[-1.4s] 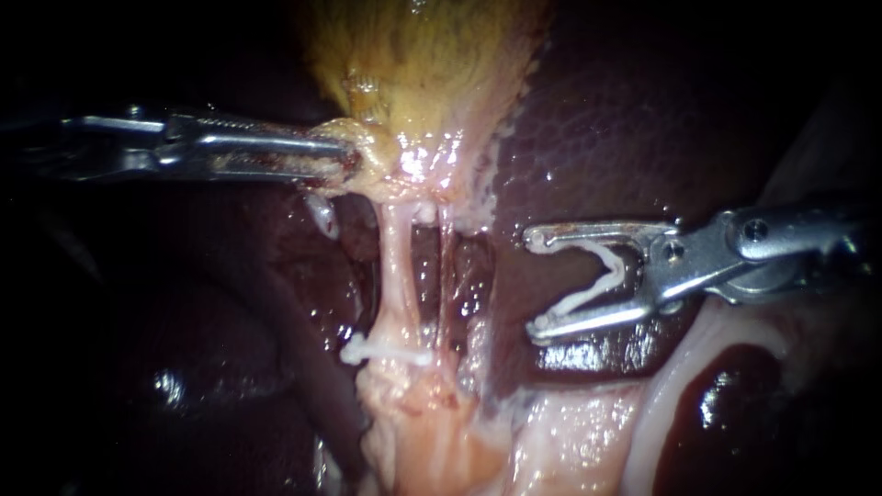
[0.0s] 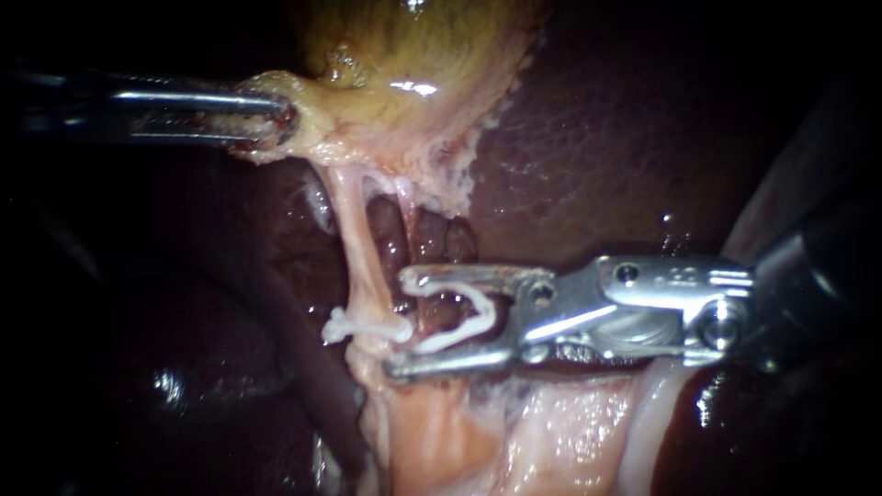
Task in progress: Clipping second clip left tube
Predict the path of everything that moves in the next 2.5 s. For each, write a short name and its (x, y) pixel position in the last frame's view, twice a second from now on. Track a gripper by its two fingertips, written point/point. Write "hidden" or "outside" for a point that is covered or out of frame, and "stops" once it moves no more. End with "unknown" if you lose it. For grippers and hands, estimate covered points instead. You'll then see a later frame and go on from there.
white surgical clip: (453, 316) (409, 313) (375, 327) (361, 351) (351, 352) (345, 350)
white surgical clip: (367, 328) (363, 326) (359, 335) (352, 353) (346, 361) (345, 366)
pale pink duct: (360, 254) (359, 254) (356, 258) (350, 266) (346, 270) (346, 273)
right gripper: (404, 280)/(389, 368) (363, 279)/(349, 362) (328, 294)/(316, 376) (306, 319)/(297, 404) (293, 329)/(287, 387) (284, 340)/(284, 362)

